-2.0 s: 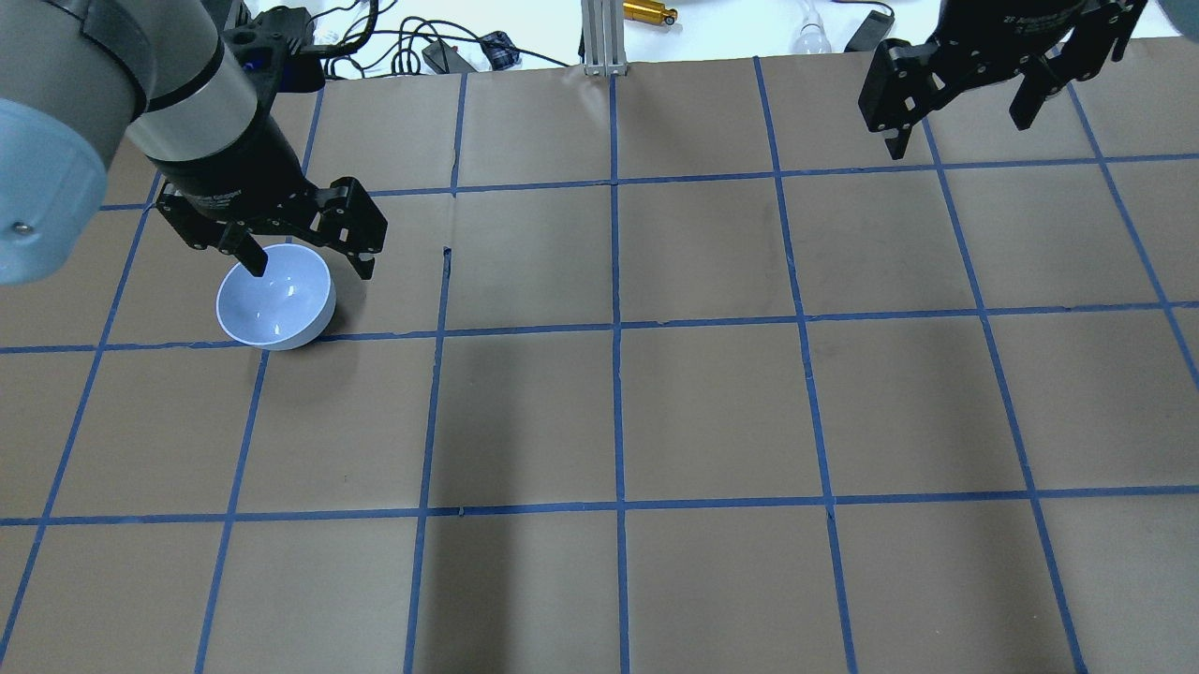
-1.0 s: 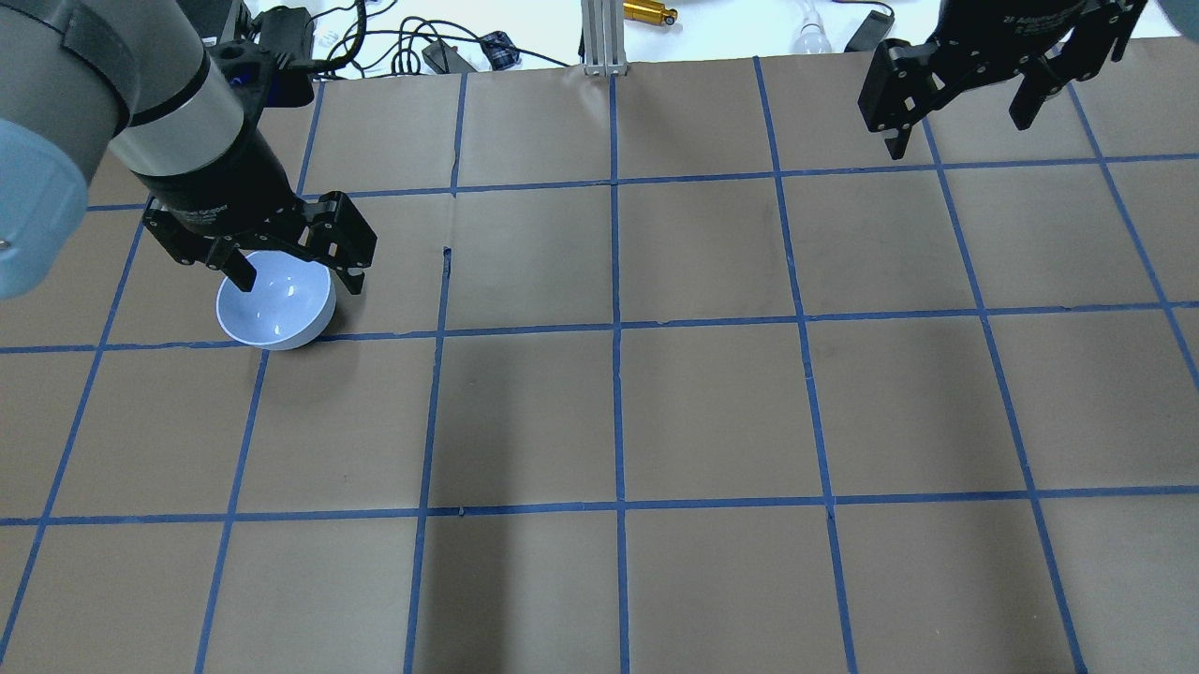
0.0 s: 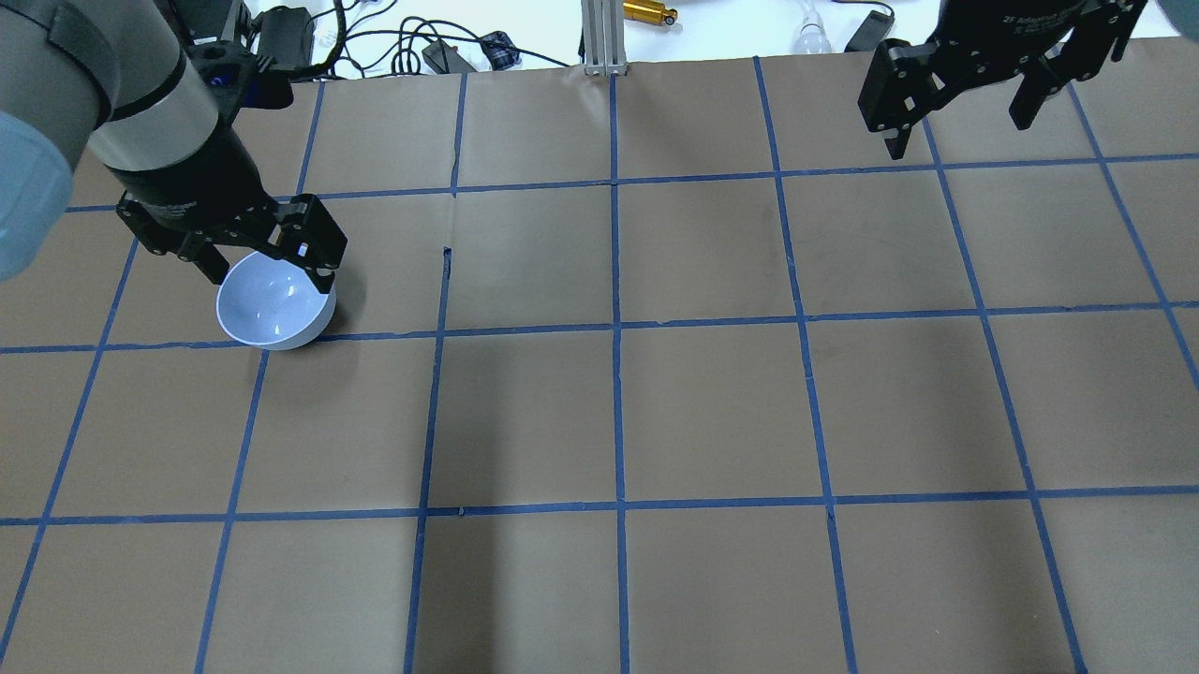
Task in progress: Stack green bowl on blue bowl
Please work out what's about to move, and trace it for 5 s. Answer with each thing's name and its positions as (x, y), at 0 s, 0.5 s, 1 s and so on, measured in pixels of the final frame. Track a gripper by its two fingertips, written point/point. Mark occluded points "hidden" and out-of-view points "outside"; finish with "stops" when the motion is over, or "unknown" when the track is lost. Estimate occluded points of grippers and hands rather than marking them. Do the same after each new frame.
left gripper: (219, 283)/(326, 292) (107, 287)/(202, 304) (0, 290)/(82, 315) outside outside outside outside outside outside outside outside

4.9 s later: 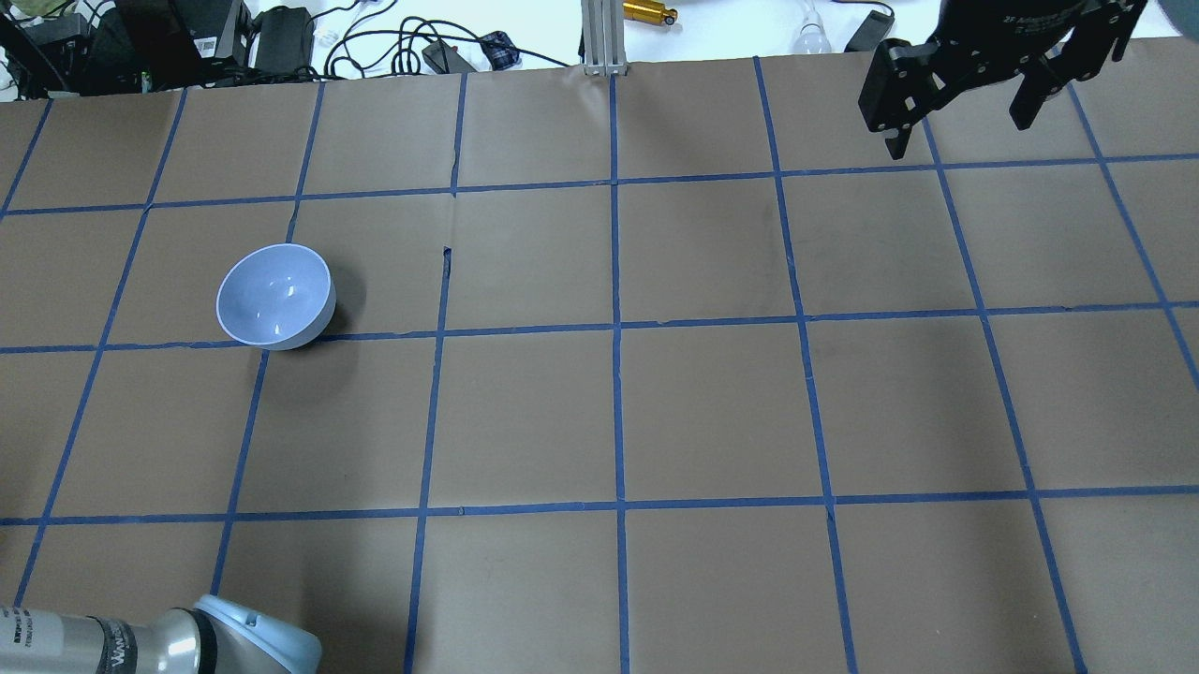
green bowl: hidden hidden hidden hidden hidden hidden (12, 221) (114, 195) (199, 219) (240, 243) (253, 266)
left gripper: outside outside outside outside outside outside outside (101, 180)/(129, 249) (211, 194)/(224, 266) (263, 210)/(266, 282) (276, 226)/(273, 297)

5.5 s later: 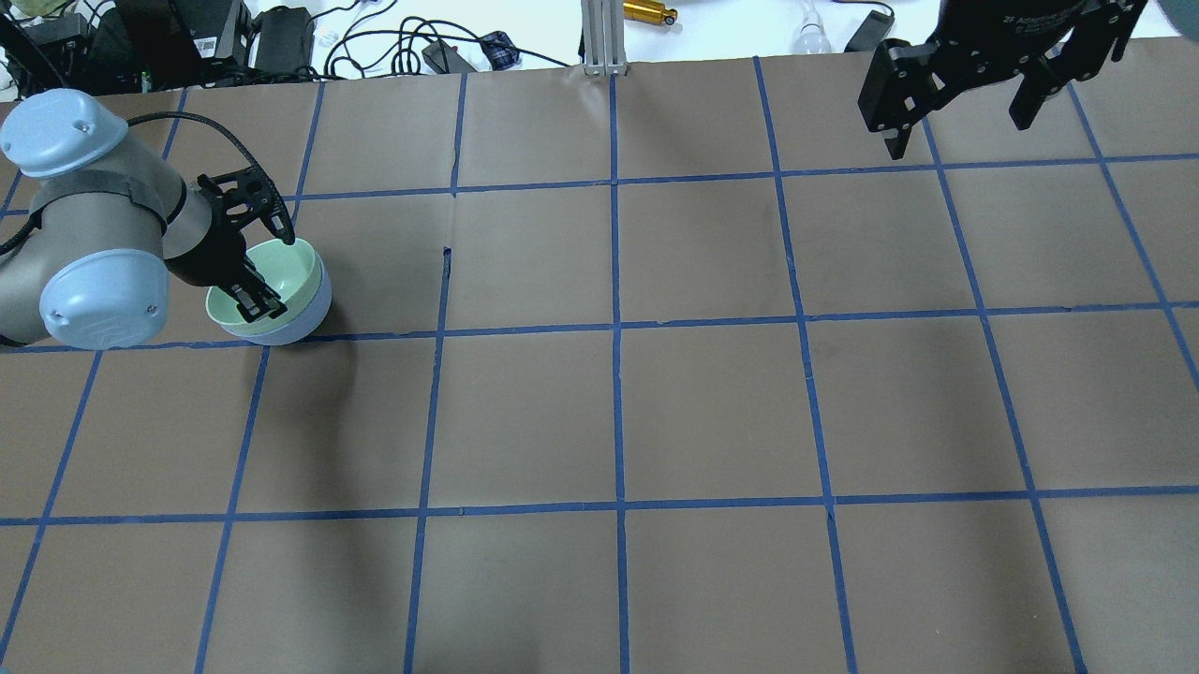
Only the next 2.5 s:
left gripper: (288, 241)/(279, 311) (272, 238)/(297, 287) (255, 235)/(314, 263) (243, 235)/(331, 246) (249, 252)/(346, 259) (255, 268)/(361, 271)

